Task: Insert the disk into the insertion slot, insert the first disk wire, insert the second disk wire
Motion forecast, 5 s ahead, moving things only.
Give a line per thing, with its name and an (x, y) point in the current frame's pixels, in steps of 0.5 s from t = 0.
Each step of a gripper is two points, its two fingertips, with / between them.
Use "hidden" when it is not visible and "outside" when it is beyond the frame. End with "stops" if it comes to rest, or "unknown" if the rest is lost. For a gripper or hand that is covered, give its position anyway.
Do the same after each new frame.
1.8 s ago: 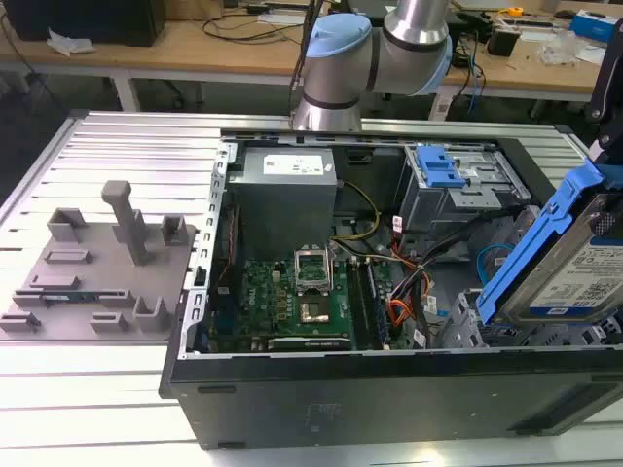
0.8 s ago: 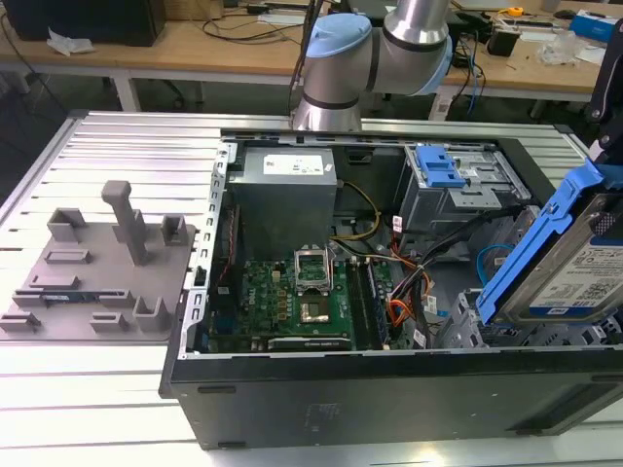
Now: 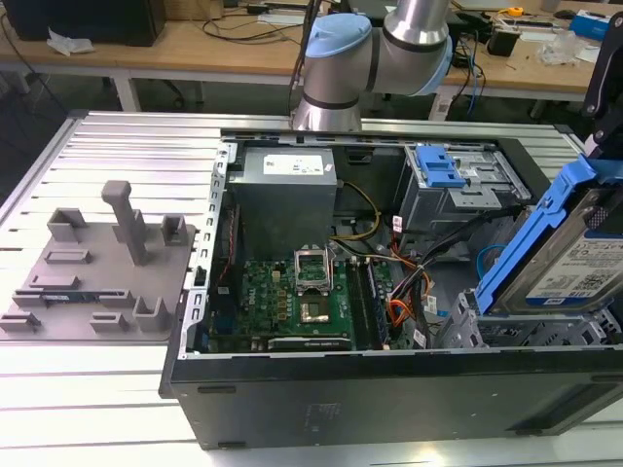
hard disk in blue caddy: (584, 243) (584, 242) (584, 241) (583, 240) (583, 240) (575, 232) (566, 223) (564, 220) (568, 221) stops
gripper: (583, 195)/(606, 225) (582, 194)/(604, 224) (586, 195)/(608, 225) (586, 197)/(608, 226) (581, 194)/(603, 223) (569, 185)/(589, 213) (558, 176)/(576, 202) (560, 176)/(577, 201) (562, 177)/(580, 202) stops

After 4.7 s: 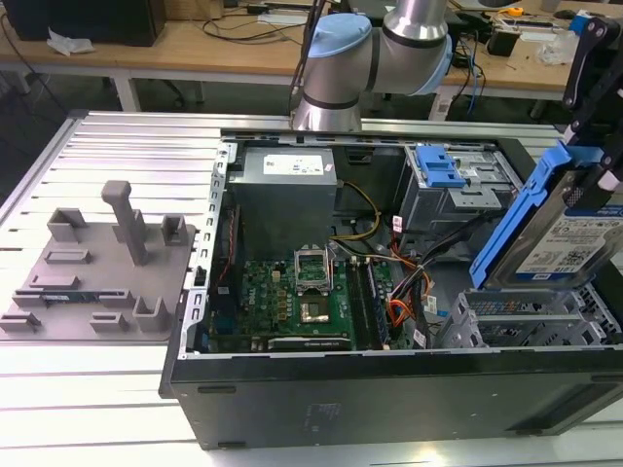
hard disk in blue caddy: (569, 223) (570, 225) (571, 227) (572, 230) (572, 232) (570, 235) (568, 237) (568, 239) (565, 242) (562, 246) (559, 249)
gripper: (564, 179)/(582, 204) (566, 182)/(583, 207) (568, 186)/(586, 211) (567, 187)/(586, 212) (566, 188)/(586, 212) (564, 191)/(583, 216) (562, 194)/(581, 219) (561, 196)/(580, 221) (559, 199)/(577, 224) (556, 203)/(573, 228) (553, 207)/(570, 232)

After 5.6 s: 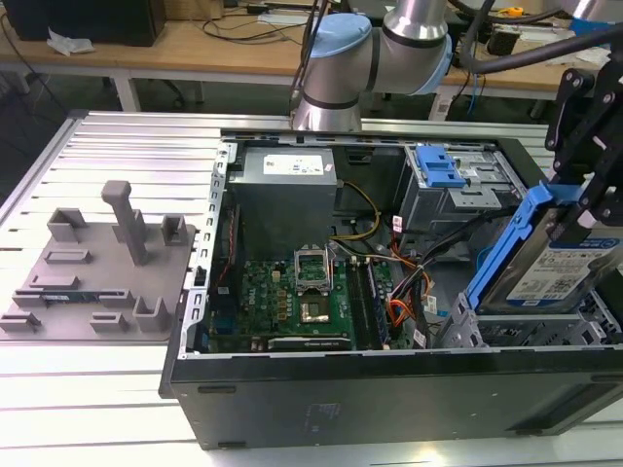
hard disk in blue caddy: (555, 257) (548, 267) (540, 278) (528, 294) (515, 309) (503, 325) stops
gripper: (549, 212)/(565, 237) (538, 227)/(553, 252) (532, 238)/(547, 263) (528, 248)/(542, 273) (523, 236)/(551, 284) (523, 232)/(553, 286) (523, 232)/(553, 286) (522, 232)/(553, 286) (522, 232)/(553, 286) (526, 239)/(559, 292) (519, 227)/(548, 277)

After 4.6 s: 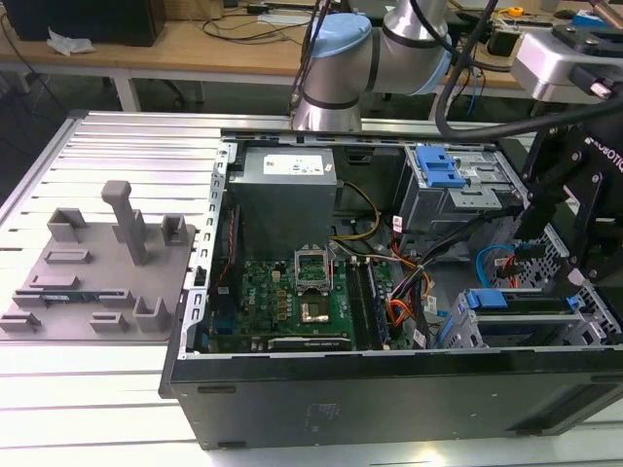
gripper: (526, 239)/(558, 292) (515, 221)/(543, 268) (517, 225)/(544, 261) (527, 235)/(546, 255) (539, 228)/(559, 245) (545, 208)/(565, 221) (549, 201)/(569, 213) (543, 205)/(560, 217) (544, 208)/(561, 221) (545, 211)/(562, 223) (541, 216)/(556, 228)

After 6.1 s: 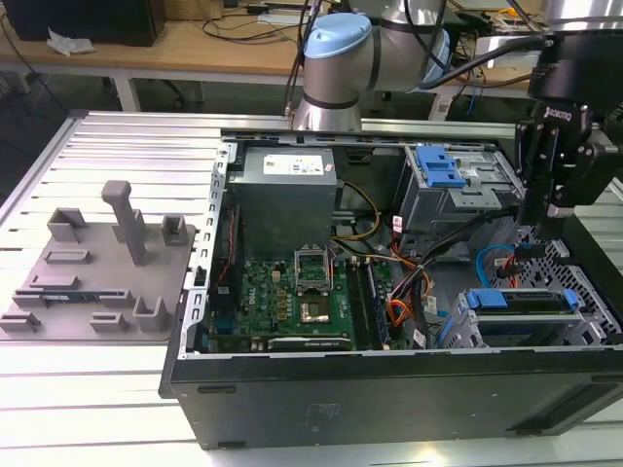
gripper: (531, 225)/(547, 238) (525, 230)/(541, 243) (528, 235)/(544, 248) (526, 238)/(542, 251) (526, 241)/(542, 253) (524, 241)/(540, 253) (523, 239)/(539, 252) (524, 240)/(535, 249) (525, 242)/(533, 248) stops

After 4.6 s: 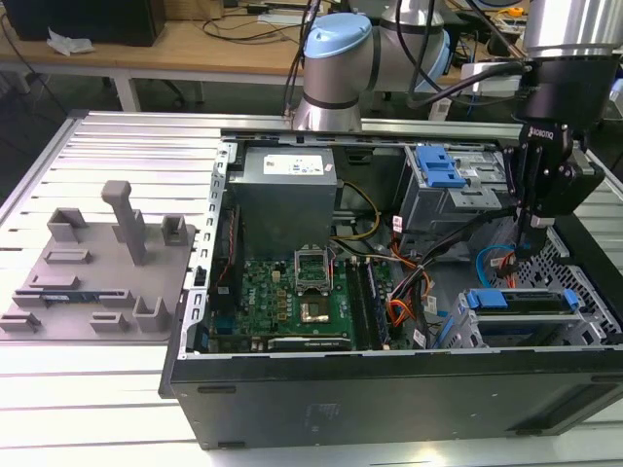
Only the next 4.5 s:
black power connector with red and orange wires: (526, 252) (526, 252) (527, 252) (529, 253) (530, 254) (531, 257) (536, 266) (536, 270) stops
gripper: (528, 244)/(531, 247) (528, 245)/(532, 247) (527, 245)/(531, 247) (535, 245)/(539, 248) (534, 248)/(538, 251) (535, 254)/(539, 257) (536, 260)/(540, 263) (539, 266)/(543, 270) (537, 263)/(540, 267) (542, 268)/(545, 273)

